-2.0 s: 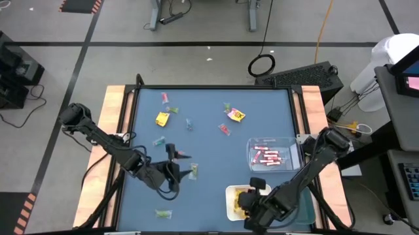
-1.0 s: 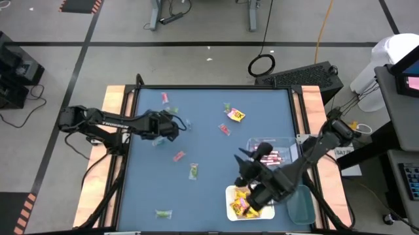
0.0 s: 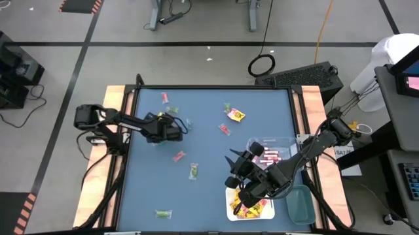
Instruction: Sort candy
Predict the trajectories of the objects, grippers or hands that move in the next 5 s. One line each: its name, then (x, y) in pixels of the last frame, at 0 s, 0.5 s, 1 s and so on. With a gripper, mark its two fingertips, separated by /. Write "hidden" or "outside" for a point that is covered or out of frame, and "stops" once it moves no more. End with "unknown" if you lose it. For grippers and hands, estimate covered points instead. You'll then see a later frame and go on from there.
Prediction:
yellow candy packet: (162, 119) (162, 119) (162, 119) (181, 139) (193, 153) (194, 159) (195, 163) (202, 167) (216, 172) (223, 176) (224, 179)
robot's left gripper: (160, 118)/(168, 124) (160, 118)/(165, 122) (161, 119)/(162, 121) (180, 133)/(181, 135) (191, 156)/(191, 158) (193, 158)/(193, 160) (194, 159)/(194, 162) (193, 157)/(192, 171) (189, 150)/(191, 165) (191, 154)/(192, 169) (191, 154)/(192, 169)
robot's right gripper: (226, 155)/(230, 150) (226, 155)/(230, 150) (222, 155)/(226, 150) (211, 158)/(214, 152) (198, 162)/(203, 150) (194, 163)/(196, 154) (194, 161)/(195, 158) (199, 166)/(200, 163) (219, 165)/(220, 161) (222, 175)/(223, 171) (223, 176)/(223, 172)

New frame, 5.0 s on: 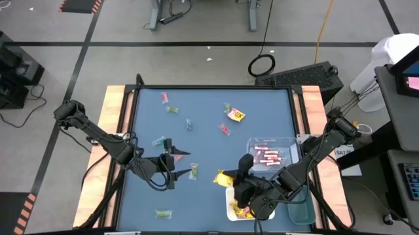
yellow candy packet: (224, 179) (224, 179) (224, 180) (223, 181) (222, 184) (239, 193) hidden hidden hidden hidden (263, 206)
robot's left gripper: (191, 154)/(192, 169) (191, 154)/(192, 169) (191, 154)/(192, 169) (191, 154)/(192, 169) (191, 154)/(192, 169) (191, 154)/(192, 169) (191, 154)/(192, 169) (191, 154)/(192, 169) (191, 154)/(192, 169) (194, 145)/(196, 160) (202, 144)/(203, 158)
robot's right gripper: (223, 176)/(223, 172) (223, 177)/(223, 174) (223, 177)/(223, 174) (223, 179)/(223, 176) (221, 181)/(222, 177) (238, 201)/(238, 197) (249, 202)/(250, 198) (254, 203)/(256, 199) (255, 207)/(258, 198) (245, 191)/(249, 180) (240, 146)/(244, 138)

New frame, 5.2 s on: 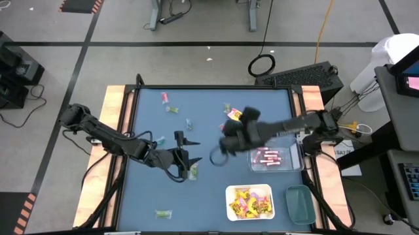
yellow and pink candy packet: (236, 115) hidden hidden (236, 115) hidden hidden (235, 145) (239, 155) (242, 156) stops
robot's left gripper: (200, 143)/(201, 157) (192, 139)/(193, 153) (191, 139)/(192, 152) (191, 140)/(192, 154) (191, 140)/(192, 154) (194, 142)/(195, 156) (196, 142)/(197, 157) (199, 148)/(200, 163) (200, 154)/(199, 169) (199, 158)/(198, 173) (199, 158)/(198, 173)
robot's right gripper: (236, 127)/(240, 119) (234, 116)/(238, 109) (235, 123)/(240, 116) (235, 124)/(239, 118) (238, 124)/(238, 124) (238, 131)/(238, 131) (242, 152)/(242, 152) (250, 164)/(250, 164) (253, 168)/(253, 168) (256, 159)/(256, 159) (255, 159)/(255, 159)

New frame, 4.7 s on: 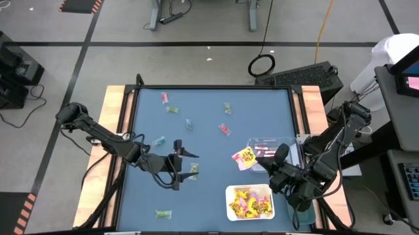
yellow and pink candy packet: (245, 158) (244, 159) (244, 161) (242, 171) (244, 191) (251, 201) (254, 204) stops
robot's left gripper: (199, 158)/(198, 173) (199, 158)/(198, 173) (199, 157)/(198, 173) (199, 158)/(198, 173) (198, 162)/(197, 177) (198, 162)/(197, 178) (198, 164)/(196, 179) stops
robot's right gripper: (256, 159)/(256, 159) (255, 159)/(255, 159) (255, 160)/(255, 160) (254, 172)/(254, 172) (254, 194)/(254, 194) (261, 203)/(261, 203) (260, 209)/(260, 209) (263, 211)/(263, 210) (260, 211)/(260, 208) (259, 218)/(260, 205) (257, 206)/(257, 203)

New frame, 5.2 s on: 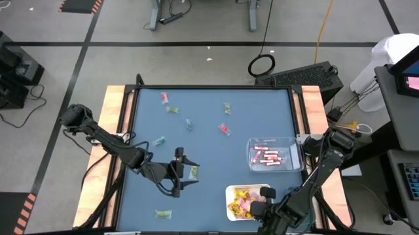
green candy in clear wrapper: (164, 214) (164, 214) (164, 214) (164, 214) (164, 214) (166, 212) (176, 203) (189, 191) (196, 183) (196, 189) (195, 191)
robot's left gripper: (200, 166)/(198, 181) (193, 175)/(191, 190) (169, 201)/(165, 216) (165, 205)/(163, 221) (164, 209)/(162, 221) (165, 209)/(164, 216) (176, 199)/(175, 205) (191, 188)/(190, 195) (197, 180)/(197, 188) (197, 187)/(196, 194) (197, 187)/(196, 195)
robot's right gripper: (254, 214)/(254, 213) (251, 215)/(251, 215) (247, 213)/(247, 212) (246, 213)/(246, 213) (246, 213)/(246, 213) (245, 211)/(245, 211) (232, 214)/(232, 214) (211, 205)/(210, 198) (206, 191)/(205, 185) (208, 192)/(206, 189) (202, 193)/(199, 190)

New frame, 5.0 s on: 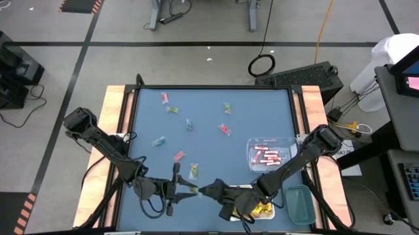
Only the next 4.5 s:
green candy in clear wrapper: (195, 191) (195, 191) (195, 190) (204, 191) (224, 191) (256, 186) (271, 186) (284, 198) hidden hidden
robot's left gripper: (197, 187)/(196, 195) (197, 187)/(196, 195) (197, 187)/(196, 195) (196, 186)/(194, 201) (194, 181)/(193, 198) (197, 175)/(196, 192) (197, 175)/(197, 192) (196, 171)/(197, 187) stops
robot's right gripper: (202, 193)/(199, 190) (197, 192)/(194, 189) (196, 192)/(195, 190) (200, 197)/(199, 195) (224, 196)/(224, 194) (256, 188)/(257, 185) (272, 189)/(272, 186) (292, 200)/(293, 197) (299, 202)/(300, 200) (301, 204)/(302, 201)

